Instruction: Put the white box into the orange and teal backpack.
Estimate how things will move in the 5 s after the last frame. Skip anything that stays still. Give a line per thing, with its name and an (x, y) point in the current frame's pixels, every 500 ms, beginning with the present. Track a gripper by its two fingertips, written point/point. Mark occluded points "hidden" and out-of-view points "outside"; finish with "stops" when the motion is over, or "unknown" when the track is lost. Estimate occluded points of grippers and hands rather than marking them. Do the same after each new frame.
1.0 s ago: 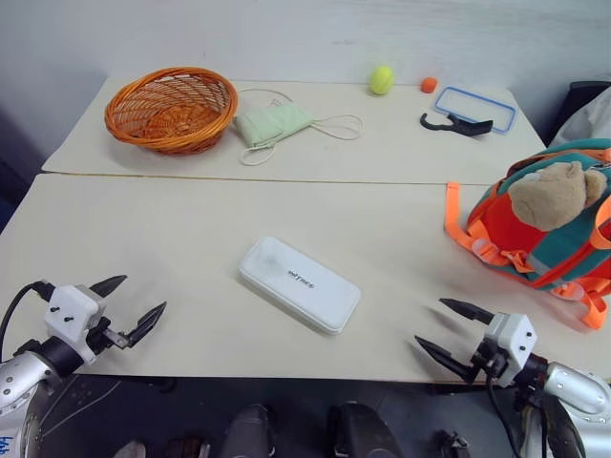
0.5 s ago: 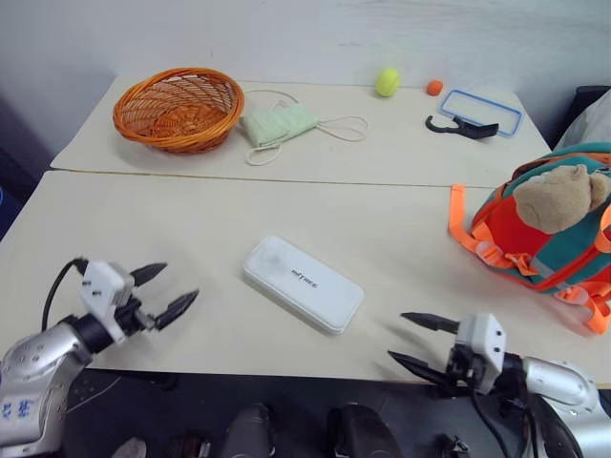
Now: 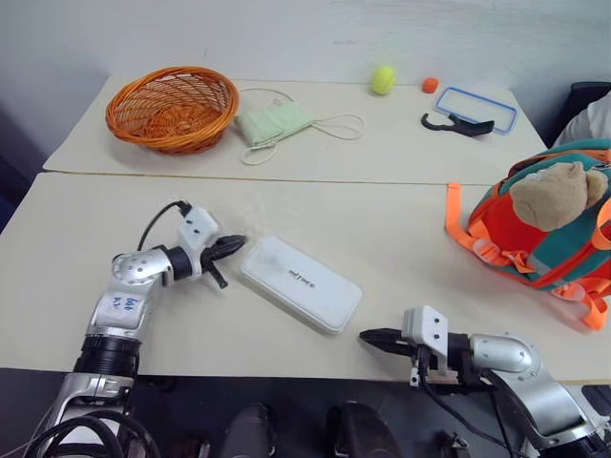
white box: (301, 284) (312, 287) (326, 288) (320, 286) (315, 285) (308, 282) (320, 281) (311, 260) (287, 245) (264, 229) (199, 195)
orange and teal backpack: (556, 225) (556, 225) (556, 225) (556, 225) (556, 225) (556, 225) (556, 225) (556, 225) (552, 218) (548, 210) (423, 223)
tan plush bear keychain: (556, 196) (556, 196) (556, 196) (556, 196) (556, 196) (556, 196) (556, 196) (556, 196) (535, 177) (514, 158) (325, 192)
left gripper: (245, 238)/(245, 241) (256, 261)/(255, 266) (254, 294)/(255, 298) (268, 284)/(267, 293) (283, 275)/(279, 287) (300, 269)/(296, 280) (305, 273)/(301, 281) (291, 264)/(288, 271) (270, 251)/(268, 258) (249, 238)/(248, 245) (191, 205)/(192, 214)
right gripper: (360, 333)/(360, 337) (370, 307)/(370, 311) (387, 284)/(387, 288) (381, 284)/(381, 288) (376, 284)/(376, 288) (368, 284)/(368, 288) (384, 302)/(384, 306) (581, 328)/(524, 342) (535, 273)/(505, 282) (489, 219)/(485, 223) (327, 271)/(324, 277)

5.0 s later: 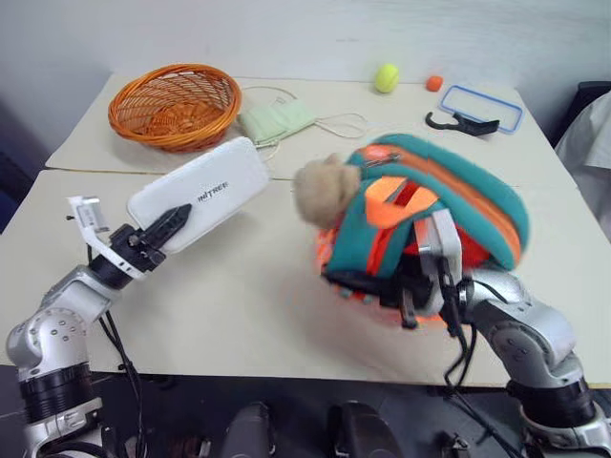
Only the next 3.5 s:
white box: (199, 195) (207, 189) (270, 212) (359, 206) hidden hidden hidden hidden
orange and teal backpack: (423, 223) (387, 229) (394, 232) (400, 232) (395, 227) (397, 219) (389, 217) (382, 213)
tan plush bear keychain: (325, 192) (341, 254) (352, 265) (344, 258) (334, 253) (338, 238) (342, 240) (274, 207)
left gripper: (191, 205)/(192, 214) (190, 208)/(191, 219) (253, 229)/(251, 240) (349, 222)/(347, 233) (344, 190)/(342, 218) (256, 217)/(257, 262) (344, 204)/(360, 269) (269, 187)/(278, 216)
right gripper: (327, 271)/(324, 277) (372, 285)/(370, 290) (370, 285)/(368, 289) (364, 285)/(362, 290) (358, 280)/(356, 284) (358, 261)/(356, 266) (352, 260)/(350, 264) (349, 248)/(346, 252)

